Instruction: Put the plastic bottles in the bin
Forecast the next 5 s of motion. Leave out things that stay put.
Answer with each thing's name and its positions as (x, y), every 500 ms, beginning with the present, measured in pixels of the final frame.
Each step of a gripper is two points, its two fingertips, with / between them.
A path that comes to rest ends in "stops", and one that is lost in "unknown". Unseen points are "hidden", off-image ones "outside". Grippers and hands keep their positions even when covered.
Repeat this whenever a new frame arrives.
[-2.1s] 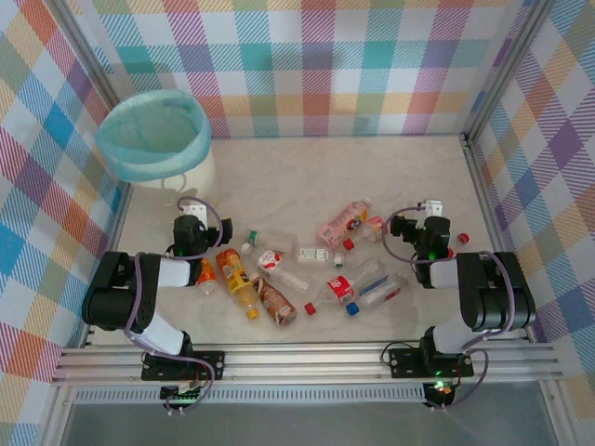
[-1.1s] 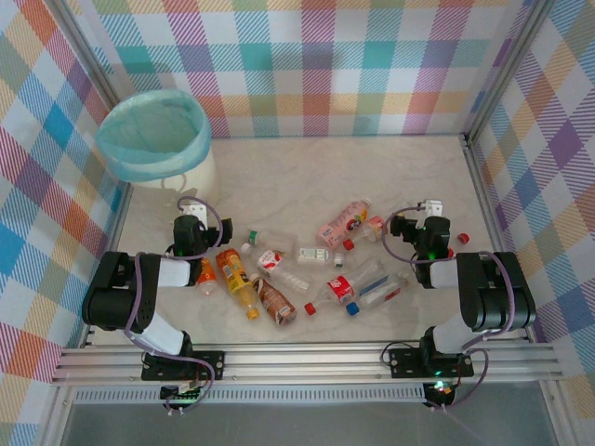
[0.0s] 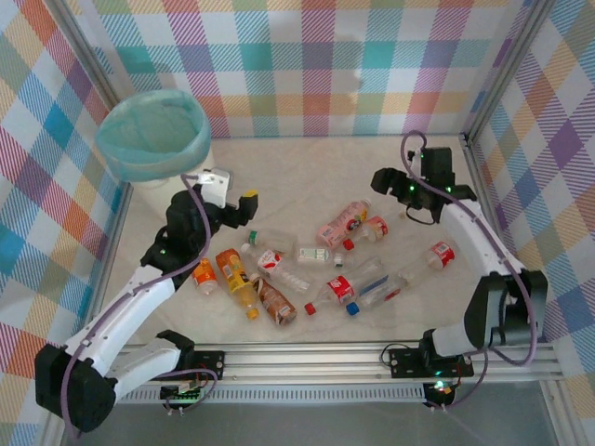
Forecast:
pink-labelled bottle: (344, 222) (343, 222) (335, 221) (322, 218) (321, 215) (312, 188) (289, 185) (280, 193) (277, 203) (276, 207) (263, 195)
robot's left gripper: (223, 181)/(253, 191) (253, 189)/(281, 203) (249, 194)/(278, 207) (238, 193)/(269, 205) (228, 196)/(261, 204) (221, 177)/(256, 179) (246, 166)/(273, 165) (257, 167)/(276, 166) (256, 163)/(273, 162) (264, 165)/(277, 164) (261, 165)/(270, 164)
robot's right gripper: (375, 182)/(397, 191) (343, 203)/(366, 213) (327, 209)/(352, 218) (311, 209)/(335, 217) (311, 210)/(328, 216) (302, 190)/(316, 195) (277, 181)/(288, 178) (267, 197)/(274, 189) (267, 212)/(273, 202) (265, 218)/(270, 207) (263, 221)/(276, 199)

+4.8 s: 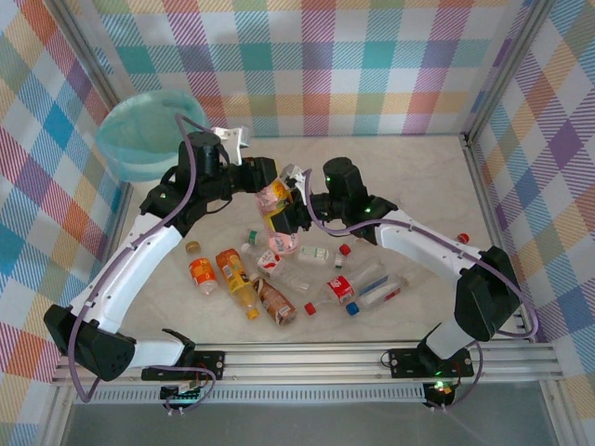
pink-labelled bottle: (275, 209) (245, 175) (172, 130) (167, 124) (169, 130) (177, 139) hidden hidden hidden hidden hidden
robot's left gripper: (267, 166)/(276, 165) (227, 127)/(238, 126) (134, 78)/(148, 74) (119, 75)/(130, 69) (151, 110)/(161, 105) (162, 117)/(173, 113) (159, 116)/(178, 109) (153, 107)/(175, 99) (239, 155)/(261, 160) (290, 199)/(307, 213) (307, 206)/(324, 220)
robot's right gripper: (265, 219)/(271, 207) (264, 210)/(280, 187) (253, 164)/(273, 149) (238, 176)/(258, 166) (238, 180)/(257, 169) (237, 180)/(257, 169) (238, 182)/(257, 171) (249, 192)/(273, 180) (314, 190)/(345, 191) (356, 223)/(387, 231) (355, 223)/(380, 238)

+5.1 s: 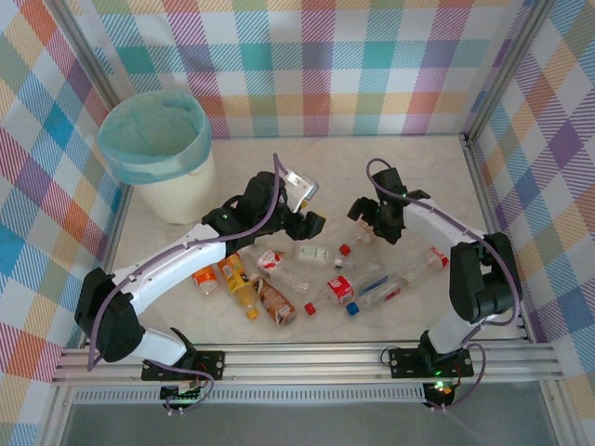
clear bottle with red cap and red-orange label: (370, 225) (371, 225) (368, 221) (356, 190) (333, 183) (324, 180) (318, 178) (257, 155) (157, 117) hidden hidden
robot's left gripper: (307, 205)/(324, 219) (306, 205)/(323, 218) (303, 196)/(323, 207) (302, 161)/(324, 166) (317, 144)/(339, 151) (322, 158)/(341, 162) (325, 159)/(339, 162) (239, 105)/(257, 103) (101, 74)/(120, 64) (115, 90)/(132, 83) (141, 109)/(157, 105)
robot's right gripper: (356, 217)/(381, 233) (364, 214)/(383, 229) (363, 211)/(376, 222) (355, 177)/(369, 185) (325, 179)/(338, 176) (317, 188)/(328, 182) (314, 190)/(329, 181) (307, 165)/(330, 156) (253, 169)/(272, 159) (207, 158)/(227, 152) (185, 156)/(206, 148)

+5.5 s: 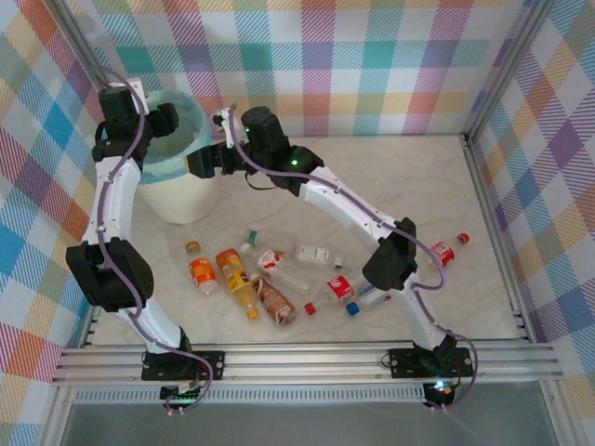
clear cola bottle with red cap: (430, 260) (430, 260) (430, 260) (430, 260) (430, 260) (430, 259) (430, 257) (434, 228) (380, 163) (351, 170) (323, 177)
robot's left gripper: (142, 117)/(167, 111) (144, 107)/(170, 102) (226, 117)/(252, 122) (322, 173)/(344, 185) (346, 185)/(367, 196) (342, 190)/(364, 200) (346, 184)/(368, 194) (341, 178)/(364, 185) (323, 127)/(346, 128) (317, 128)/(336, 130) (314, 132)/(332, 132)
robot's right gripper: (186, 163)/(207, 155) (205, 171)/(229, 161) (304, 177)/(330, 179) (391, 217)/(419, 236) (420, 242)/(445, 268) (409, 256)/(430, 279) (416, 255)/(429, 271) (421, 228)/(431, 240) (364, 175)/(375, 179) (322, 189)/(330, 186) (312, 196)/(319, 192)

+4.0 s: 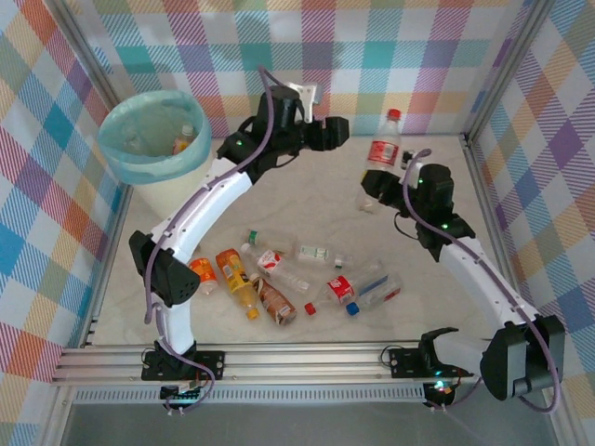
clear cola bottle with red cap: (380, 163) (351, 170) (323, 177) (317, 177) (300, 170) (238, 138) (164, 121) (157, 134) (165, 149) stops
robot's left gripper: (323, 126)/(346, 127) (317, 128)/(336, 130) (314, 132)/(331, 132) (312, 135)/(321, 134) (300, 132)/(309, 131) (219, 93)/(230, 91) (117, 77)/(130, 70) (121, 105)/(132, 99) (143, 119)/(154, 116) (146, 132)/(166, 127) (140, 123)/(161, 117)
robot's right gripper: (363, 175)/(374, 179) (321, 189)/(329, 186) (312, 196)/(319, 192) (308, 200)/(316, 195) (302, 188)/(322, 179) (304, 159)/(328, 149) (297, 158)/(320, 151) (273, 165)/(294, 155) (265, 174)/(286, 165) (264, 177)/(284, 167) (264, 181)/(285, 170)

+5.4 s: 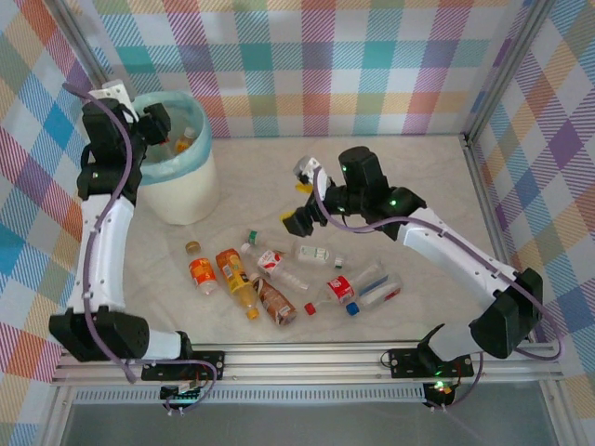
clear bottle with blue cap: (377, 293) (377, 293) (377, 294) (378, 295) (378, 295) (375, 271) (371, 246) (350, 215) (335, 203) (333, 203) (327, 199)
robot's left gripper: (136, 116)/(159, 109) (229, 160)/(250, 168) (284, 200)/(298, 216) (288, 205)/(300, 223) (288, 207)/(300, 225) (287, 206)/(299, 224) (296, 170)/(312, 185) (324, 169)/(342, 175) (332, 177)/(347, 180) (332, 182)/(347, 186) (330, 183)/(342, 186)
robot's right gripper: (280, 219)/(295, 190) (322, 254)/(343, 232) (355, 265)/(383, 272) (371, 285)/(390, 302) (363, 290)/(383, 310) (363, 295)/(377, 310) (367, 267)/(383, 277) (330, 220)/(346, 219) (314, 213)/(328, 210) stops

